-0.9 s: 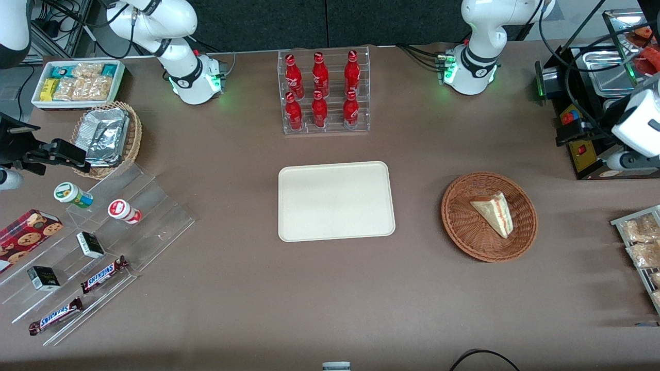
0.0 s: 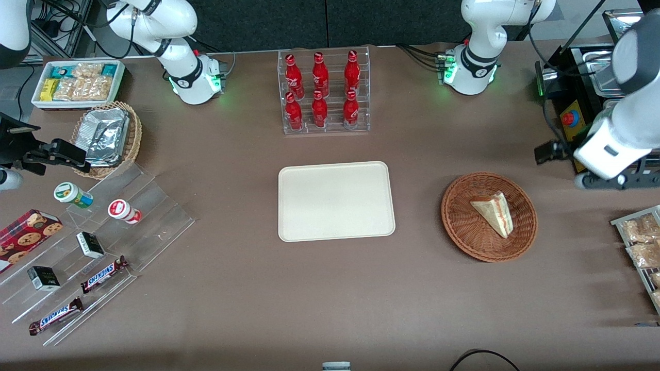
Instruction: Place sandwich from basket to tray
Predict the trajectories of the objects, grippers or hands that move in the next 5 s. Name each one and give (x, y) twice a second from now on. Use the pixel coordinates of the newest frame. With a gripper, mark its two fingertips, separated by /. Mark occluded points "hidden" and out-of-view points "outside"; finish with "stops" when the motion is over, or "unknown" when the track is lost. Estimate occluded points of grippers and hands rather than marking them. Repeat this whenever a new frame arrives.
triangular sandwich: (495, 212) (495, 212) (495, 212) (495, 212) (495, 212) (495, 212) (501, 212) (474, 206) (420, 201) (359, 198) (337, 197)
gripper: (540, 161)/(581, 160) (524, 204)/(553, 191) (495, 217)/(518, 201) (488, 212)/(511, 196) (485, 212)/(506, 197) (488, 209)/(499, 201) (495, 206)/(499, 204) (482, 193)/(487, 190) (411, 178)/(416, 177) (350, 182)/(355, 182) (334, 186)/(338, 186)

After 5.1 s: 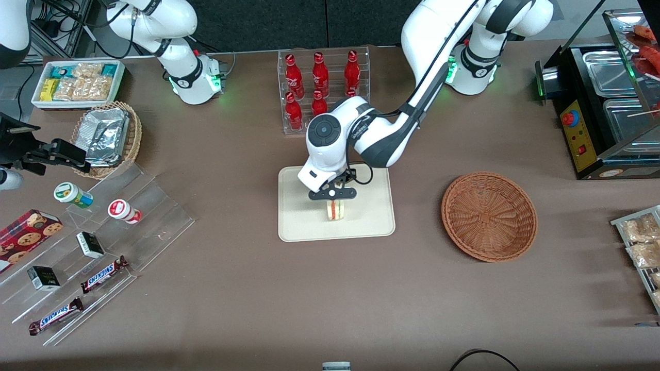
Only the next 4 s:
gripper: (333, 185)/(337, 185) (336, 187)/(340, 187) (336, 187)/(340, 186) (324, 184)/(346, 183) (325, 184)/(354, 181) (358, 183)/(390, 175) (420, 181)/(456, 169) (492, 169)/(533, 161) (536, 147)/(579, 143)

